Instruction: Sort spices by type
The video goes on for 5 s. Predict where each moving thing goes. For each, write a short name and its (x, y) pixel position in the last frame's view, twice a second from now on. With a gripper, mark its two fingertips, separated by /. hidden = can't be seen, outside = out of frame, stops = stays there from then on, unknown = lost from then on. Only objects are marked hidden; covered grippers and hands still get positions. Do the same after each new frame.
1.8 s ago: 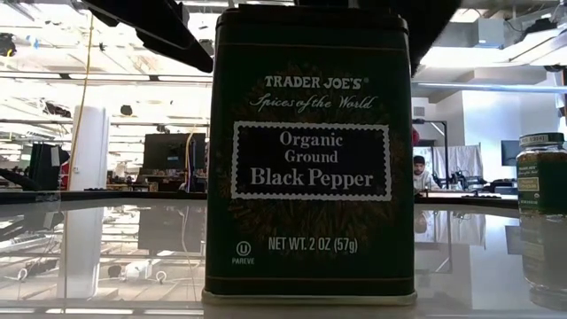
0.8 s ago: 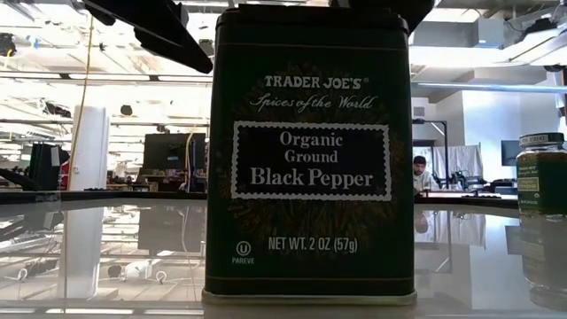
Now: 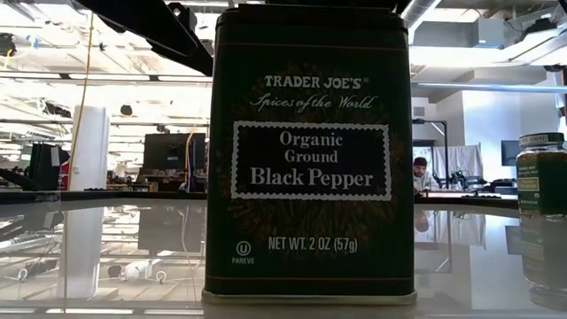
left gripper: (220, 75)/(216, 79) (221, 77)/(218, 81) (236, 79)/(227, 85) (257, 82)/(239, 92) (265, 83)/(244, 96) (269, 85)/(246, 99) (267, 89)/(241, 103) (266, 90)/(239, 104) (265, 89)/(238, 103) (261, 85)/(236, 100) (245, 66)/(231, 88)
right gripper: (306, 97)/(346, 102) (297, 99)/(341, 104) (297, 102)/(341, 106) (297, 106)/(341, 111) (297, 109)/(341, 114) (297, 111)/(341, 115) (299, 111)/(339, 115) (299, 111)/(338, 115) (300, 106)/(340, 111) (303, 98)/(343, 102) (314, 77)/(350, 83)

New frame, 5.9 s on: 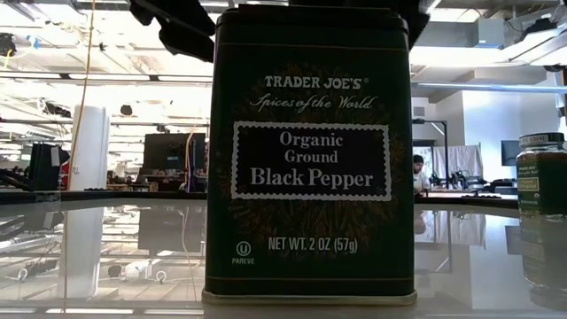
red and blue patterned spice tin: hidden hidden (454, 22) (478, 17) (513, 12) (556, 11) hidden hidden hidden hidden hidden

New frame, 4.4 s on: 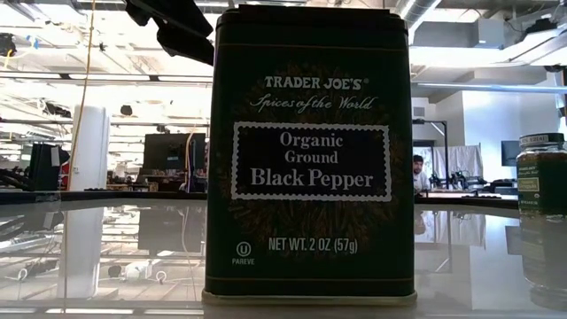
left gripper: (212, 31)/(219, 66) (212, 31)/(219, 66) (212, 31)/(219, 66) (212, 31)/(219, 66) (212, 31)/(219, 66) (212, 31)/(219, 66) (217, 33)/(222, 66) (222, 49)/(225, 71) (219, 67)/(221, 81) (216, 61)/(219, 85) (220, 51)/(220, 84)
right gripper: outside outside outside outside outside outside (439, 0)/(432, 20) (382, 21)/(402, 57) (353, 44)/(376, 74) (398, 23)/(395, 58) (442, 23)/(429, 55)

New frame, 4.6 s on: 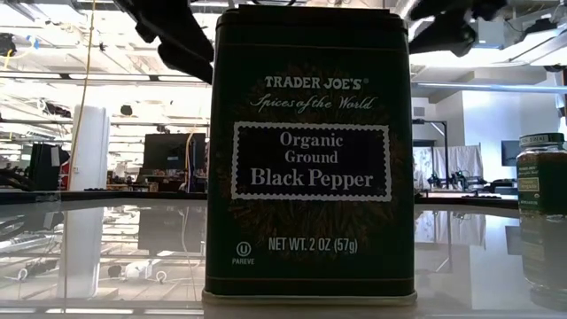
left gripper: (215, 58)/(219, 86) (222, 49)/(220, 83) (210, 42)/(200, 69) (119, 37)/(94, 30) (7, 7)/(4, 51) (28, 19)/(4, 27) (20, 25)/(2, 32) (17, 57)/(1, 52) (16, 76)/(0, 64) outside (124, 0)/(108, 4)
right gripper: (410, 16)/(400, 53) (450, 25)/(436, 56) (482, 33)/(465, 60) (482, 38)/(464, 68) (469, 42)/(452, 74) (453, 50)/(443, 82) (446, 55)/(439, 84) stops

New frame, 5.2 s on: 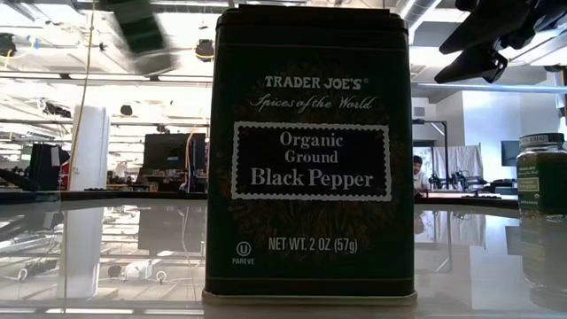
left gripper: (124, 0)/(108, 4) (266, 22)/(248, 34) (310, 44)/(292, 55) (326, 85)/(305, 93) (332, 106)/(310, 111) (332, 108)/(310, 113) (334, 108)/(308, 113) (337, 107)/(304, 113) (338, 99)/(303, 106) (337, 84)/(301, 94) (330, 62)/(297, 75)
right gripper: (440, 51)/(435, 81) (440, 51)/(435, 80) (423, 61)/(426, 88) (415, 66)/(424, 93) (412, 69)/(423, 95) stops

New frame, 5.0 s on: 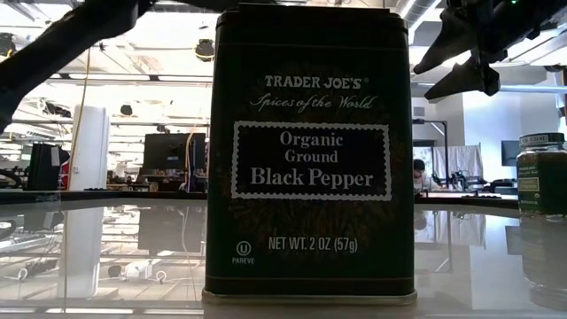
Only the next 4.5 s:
left gripper: (330, 62)/(297, 75) (305, 57)/(279, 76) (270, 66)/(255, 89) (211, 81)/(208, 101) (210, 94)/(209, 116) (202, 94)/(206, 111) stops
right gripper: (414, 72)/(424, 97) (413, 70)/(424, 97) (412, 66)/(423, 96) (408, 67)/(422, 97) (424, 81)/(441, 105) (456, 109)/(491, 119) (469, 125)/(514, 131) (483, 128)/(531, 131) (487, 128)/(535, 131) (487, 128)/(535, 131)

